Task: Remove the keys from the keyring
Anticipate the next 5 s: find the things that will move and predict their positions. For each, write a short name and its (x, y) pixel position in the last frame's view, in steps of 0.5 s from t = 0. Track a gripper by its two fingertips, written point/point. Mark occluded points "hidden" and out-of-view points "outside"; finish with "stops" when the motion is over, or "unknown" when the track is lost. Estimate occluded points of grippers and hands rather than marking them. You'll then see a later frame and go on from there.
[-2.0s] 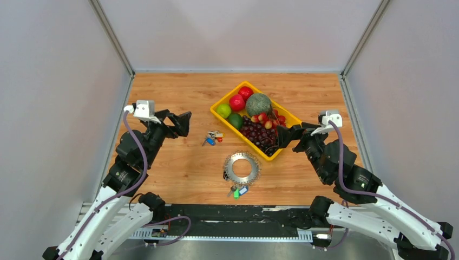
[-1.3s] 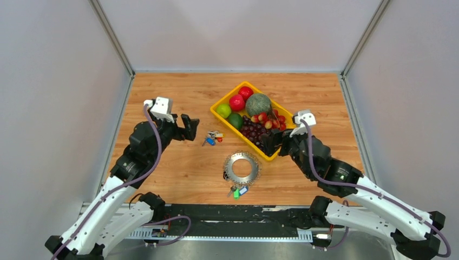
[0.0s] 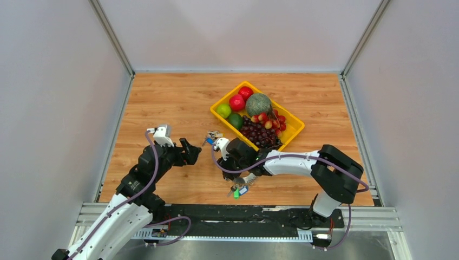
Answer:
large metal keyring with tagged keys: (242, 169) (240, 169) (234, 166) (227, 163) (232, 159) stops
robot's left gripper: (182, 148)/(200, 148) (181, 149)/(198, 149) (185, 148)/(202, 148) (199, 156)/(213, 161) (207, 149)/(215, 162) (218, 158)/(224, 171) (224, 155)/(231, 171) (229, 149)/(236, 165) (232, 153)/(236, 165) (234, 154)/(238, 168) (233, 157)/(233, 157)
robot's right gripper: (224, 174)/(228, 169) (224, 171)/(224, 170) (225, 162)/(225, 162) (229, 155)/(229, 155) (231, 152)/(231, 152) (234, 152)/(234, 152) (234, 149)/(234, 149) (233, 146)/(233, 146) (233, 148)/(233, 148) (233, 149)/(233, 149) (236, 146)/(236, 146)

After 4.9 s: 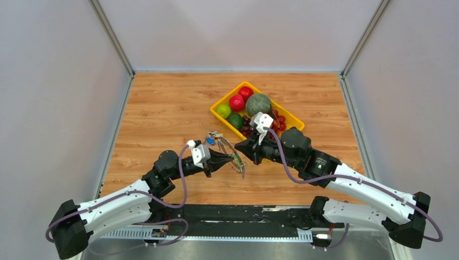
large metal keyring with tagged keys: (231, 154) (234, 162) (235, 155) (221, 161) (216, 171) (216, 171) (219, 171) (222, 171) (228, 173) (229, 174) (225, 176)
robot's left gripper: (233, 157)/(233, 157) (231, 152)/(231, 152) (227, 150)/(227, 150) (223, 148)/(223, 148) (220, 152)/(220, 152) (222, 154)/(222, 154) (223, 156)/(223, 156) (223, 158)/(223, 158) stops
robot's right gripper: (235, 146)/(235, 146) (239, 149)/(243, 144) (242, 161)/(249, 151) (237, 167)/(244, 150) (233, 165)/(238, 151) (230, 163)/(233, 153) (227, 164)/(228, 159) (224, 167)/(224, 167) (224, 164)/(224, 162) (229, 160)/(230, 155) (224, 165)/(225, 160)

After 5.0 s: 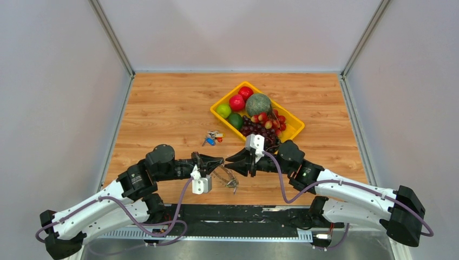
large metal keyring with tagged keys: (225, 176) (229, 178) (225, 176) (225, 175) (225, 173) (224, 173) (225, 174) (227, 174) (212, 167) (217, 169) (217, 169)
robot's left gripper: (223, 161)/(223, 161) (223, 161)/(223, 161) (221, 162)/(221, 162) (221, 158)/(221, 158) (221, 159)/(221, 159) (221, 160)/(221, 160) (222, 161)/(222, 161) (221, 161)/(221, 161) (211, 151)/(211, 151) stops
robot's right gripper: (224, 165)/(225, 160) (223, 166)/(224, 161) (220, 164)/(220, 164) (221, 160)/(221, 160) (223, 162)/(227, 157) (229, 163)/(232, 151) (226, 165)/(227, 157) (222, 165)/(223, 158) (224, 161)/(225, 154) (220, 157)/(221, 150) (217, 155)/(218, 149)

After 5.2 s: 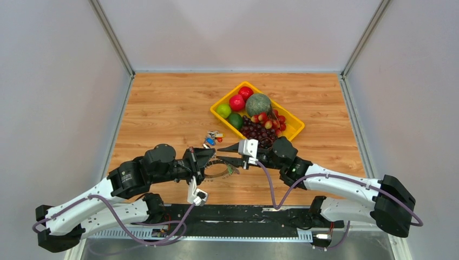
robot's right gripper: (216, 156)/(217, 150) (213, 160)/(213, 154) (212, 157)/(212, 157) (213, 152)/(213, 152) (215, 147)/(215, 147) (219, 147)/(219, 147) (218, 153)/(218, 153) (218, 152)/(218, 152) (217, 154)/(220, 148) (218, 156)/(220, 149) (218, 158)/(220, 151)

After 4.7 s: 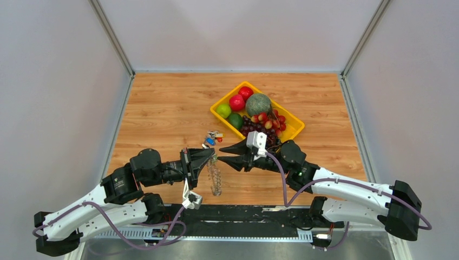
robot's right gripper: (218, 157)/(219, 150) (219, 157)/(221, 150) (216, 162)/(216, 155) (215, 163)/(215, 157) (212, 163)/(212, 158) (214, 161)/(214, 161) (219, 159)/(219, 159) (221, 158)/(221, 158) (217, 162)/(217, 162) (214, 164)/(214, 164) (214, 165)/(214, 165)

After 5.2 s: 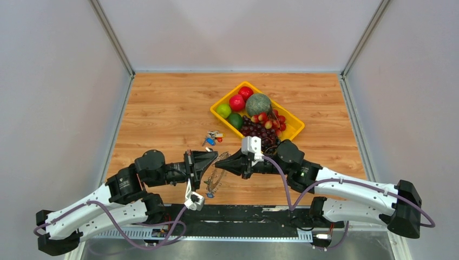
robot's right gripper: (215, 165)/(215, 165) (221, 160)/(221, 160) (218, 158)/(218, 158) (220, 154)/(220, 154) (220, 156)/(221, 154) (226, 155)/(228, 148) (222, 156)/(224, 150) (224, 166)/(225, 159) (217, 183)/(218, 176) (224, 168)/(226, 160) (225, 152)/(227, 146)

